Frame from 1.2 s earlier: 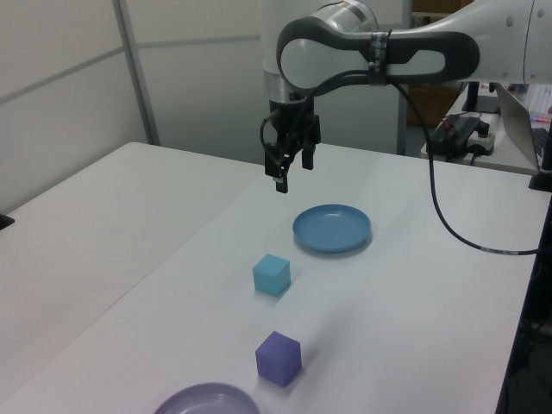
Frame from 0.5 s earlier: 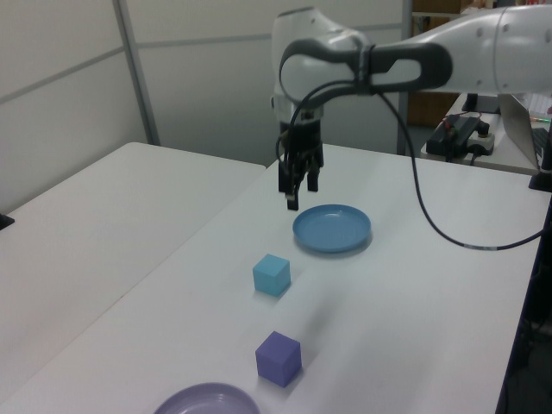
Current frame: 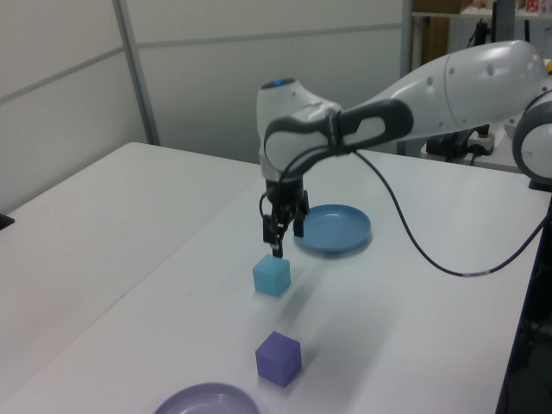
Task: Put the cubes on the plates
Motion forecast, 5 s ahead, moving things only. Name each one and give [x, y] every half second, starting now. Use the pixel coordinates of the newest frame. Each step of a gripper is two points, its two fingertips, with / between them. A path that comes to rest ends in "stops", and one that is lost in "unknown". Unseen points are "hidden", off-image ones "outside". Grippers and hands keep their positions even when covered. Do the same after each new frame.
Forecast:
light blue cube: [272, 275] [272, 275] [272, 264] [296, 225] [329, 210] [334, 219] [334, 226] [334, 226] [334, 226] hidden hidden
gripper: [299, 237]/[279, 257] [293, 261]/[272, 282] [288, 271]/[273, 285] [310, 218]/[293, 231] [351, 215]/[335, 225] [351, 220]/[334, 231] [343, 191]/[319, 204] [320, 212]/[297, 228] [304, 288]/[284, 316] [300, 331]/[278, 364] [297, 313]/[275, 345]

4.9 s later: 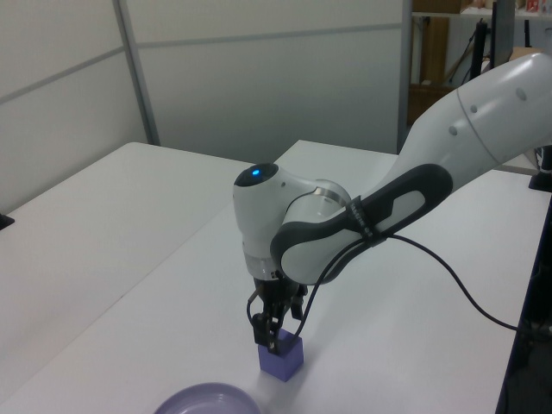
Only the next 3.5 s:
purple cube: [281, 354] [281, 354] [280, 354] [251, 343] [221, 358] [205, 400] [200, 411] [200, 411]
gripper: [297, 320]/[275, 352] [298, 319]/[276, 352] [293, 336]/[274, 365] [271, 321]/[257, 341] [216, 370]/[200, 397] [211, 396]/outside [212, 363]/[184, 408] [274, 247]/[245, 281]

